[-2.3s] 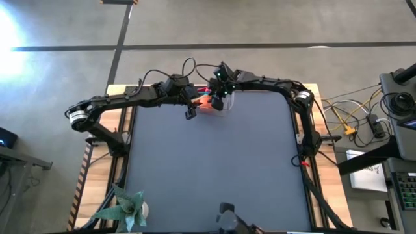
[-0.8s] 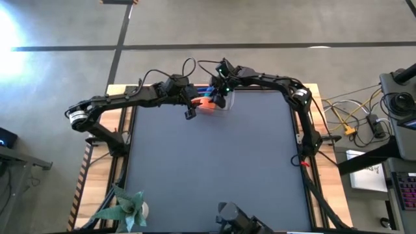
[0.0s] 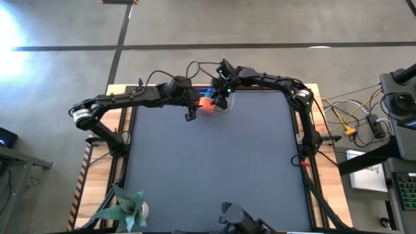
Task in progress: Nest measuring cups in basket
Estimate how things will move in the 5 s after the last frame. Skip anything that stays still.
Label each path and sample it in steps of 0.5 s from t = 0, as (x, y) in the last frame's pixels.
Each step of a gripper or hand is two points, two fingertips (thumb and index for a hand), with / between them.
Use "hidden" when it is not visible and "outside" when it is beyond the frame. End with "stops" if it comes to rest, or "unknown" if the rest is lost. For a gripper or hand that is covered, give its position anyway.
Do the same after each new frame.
robot's left gripper: (201, 98)/(202, 105) (203, 95)/(204, 102) (202, 89)/(203, 96) (200, 90)/(200, 96) (198, 93)/(198, 100) (199, 94)/(199, 100) (199, 96)/(199, 102) (199, 96)/(200, 103) (200, 95)/(200, 102) stops
robot's right gripper: (211, 103)/(212, 97) (214, 91)/(215, 85) (216, 90)/(218, 84) (214, 93)/(215, 87) (211, 94)/(213, 87) (212, 95)/(214, 89) (211, 96)/(213, 90) (211, 96)/(213, 90) (213, 98)/(214, 92) (214, 99)/(215, 93) (213, 93)/(215, 87)

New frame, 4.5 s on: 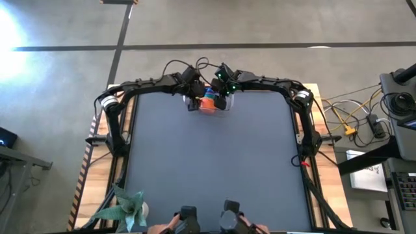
clear plastic basket: (208, 101) (208, 101) (208, 101) (210, 103) (213, 105) (213, 105) (212, 105) (213, 105) (215, 103) stops
orange measuring cup: (205, 104) (206, 105) (206, 105) (207, 107) (209, 109) (209, 108) (210, 110) (213, 111) (216, 108) (218, 105) (218, 103)
teal measuring cup: (209, 96) (209, 96) (209, 97) (212, 99) (216, 103) (216, 103) (216, 103) (216, 103) hidden hidden hidden
blue measuring cup: (207, 92) (208, 92) (208, 92) (211, 94) (216, 98) (218, 98) (217, 98) (218, 99) hidden hidden (220, 93)
hand on the left: (174, 229)/(179, 215) (173, 229)/(179, 215) (173, 229)/(179, 216) (174, 229)/(180, 214) (177, 227)/(183, 213) (179, 227)/(187, 215) (181, 227)/(190, 215) (181, 229)/(190, 217) (182, 229)/(190, 219) (184, 230)/(192, 221) (186, 232)/(194, 225)
hand on the right: (254, 230)/(240, 216) (253, 229)/(240, 214) (252, 227)/(240, 212) (253, 227)/(241, 212) (255, 226)/(243, 212) (259, 233)/(252, 224) (257, 233)/(250, 227) (257, 233)/(249, 227) (257, 233)/(249, 226) (260, 233)/(252, 226) (264, 233)/(258, 227)
robot's left gripper: (202, 92)/(202, 101) (201, 93)/(201, 101) (200, 95)/(199, 104) (201, 96)/(201, 105) (202, 92)/(202, 101) (205, 93)/(204, 101) (208, 98)/(206, 106) (209, 101)/(208, 109) (210, 104)/(209, 108) (211, 102)/(211, 103) (212, 99)/(212, 100)
robot's right gripper: (214, 99)/(215, 93) (213, 93)/(215, 87) (212, 85)/(213, 85) (213, 83)/(213, 83) (214, 82)/(214, 82) (222, 90)/(222, 89) (221, 96)/(221, 96) (220, 95)/(220, 95) (220, 95)/(220, 95) (221, 94)/(221, 94) (222, 89)/(223, 89)

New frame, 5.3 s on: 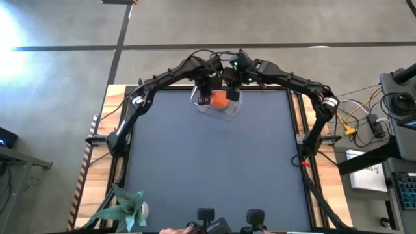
orange measuring cup: (216, 99) (208, 105) (199, 117) (199, 132) (200, 135) (202, 135) (202, 136) (202, 136) (202, 136) (200, 137) (197, 139)
yellow measuring cup: hidden hidden (198, 110) (198, 127) (199, 131) (201, 132) (201, 132) (201, 132) (201, 132) (199, 134) (196, 136)
teal measuring cup: hidden (220, 100) (220, 100) (220, 100) (220, 100) (220, 100) (220, 100) (220, 100) (220, 103) (219, 112) (218, 118)
blue measuring cup: hidden (220, 94) (218, 93) (218, 93) (218, 93) (218, 93) (218, 93) (218, 93) (220, 96) (223, 107) (226, 114)
hand on the left: (185, 233)/(192, 227) outside outside outside outside outside outside outside (167, 233)/(163, 227) outside outside
robot's left gripper: (209, 94)/(209, 95) (199, 98)/(199, 99) (189, 107)/(189, 108) (191, 124)/(191, 126) (191, 130)/(191, 136) (186, 129)/(187, 137) (196, 105)/(198, 114) (194, 91)/(197, 97) (194, 89)/(198, 94) (199, 92)/(200, 93) (202, 89)/(203, 90)
robot's right gripper: (224, 83)/(224, 83) (227, 82)/(227, 82) (225, 80)/(225, 80) (223, 83)/(223, 83) (222, 85)/(222, 85) (221, 91)/(221, 91) (220, 98)/(220, 98) (223, 95)/(223, 95) stops

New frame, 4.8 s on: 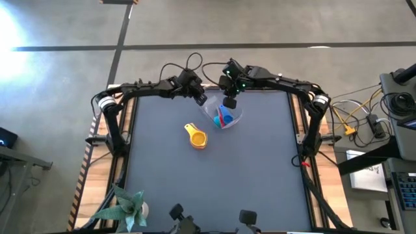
teal measuring cup: (218, 119) (219, 116) (217, 116) (217, 116) (217, 116) (218, 116) (224, 111) (224, 103) (210, 113) (204, 122) (201, 128)
red measuring cup: (221, 118) (222, 114) (219, 114) (219, 114) (219, 115) (218, 116) hidden hidden (206, 112) (203, 118) (200, 125)
blue measuring cup: (226, 115) (227, 112) (224, 111) (224, 111) (224, 112) (224, 112) (223, 106) (217, 104) stops
hand on the left: outside outside (165, 233)/(162, 226) (183, 233)/(187, 227) (194, 233)/(201, 226) (197, 232)/(205, 222) (197, 233)/(205, 226) outside outside outside outside
robot's left gripper: (202, 90)/(203, 91) (201, 89)/(202, 90) (192, 85)/(198, 91) (210, 95)/(210, 105) (216, 106)/(214, 113) (215, 107)/(213, 113) (217, 106)/(217, 107) (216, 97)/(216, 97) (203, 105)/(203, 105) (189, 118)/(189, 118) (190, 126)/(190, 126)
robot's right gripper: (224, 93)/(224, 93) (224, 91)/(224, 91) (224, 91)/(224, 91) (225, 89)/(225, 89) (231, 85)/(231, 85) (235, 89)/(235, 89) (236, 88)/(236, 88) (237, 87)/(237, 87) (239, 86)/(239, 86) stops

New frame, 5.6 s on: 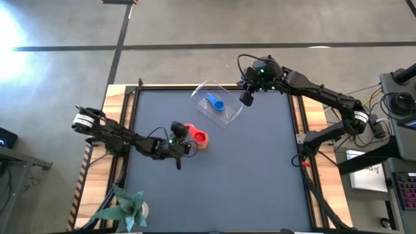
robot's left gripper: (190, 127)/(190, 130) (187, 123)/(188, 130) (206, 103)/(206, 111) (219, 98)/(219, 105) (216, 103)/(216, 107) (216, 102)/(215, 110) (220, 105)/(218, 112) (218, 108)/(217, 111) (218, 105)/(218, 105) (216, 104)/(216, 104) (214, 105)/(214, 107)

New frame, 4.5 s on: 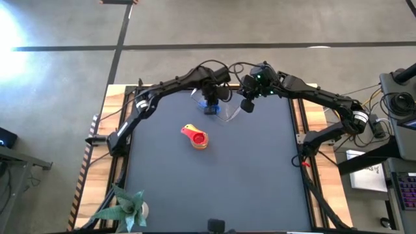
robot's left gripper: (216, 104)/(216, 104) (214, 105)/(214, 107) (214, 103)/(214, 107) (213, 106)/(213, 106) (215, 98)/(215, 98) (213, 99)/(213, 99) (215, 98)/(217, 101) (218, 92)/(222, 97) (215, 99)/(219, 104) (213, 101)/(218, 106) (216, 103)/(216, 104)

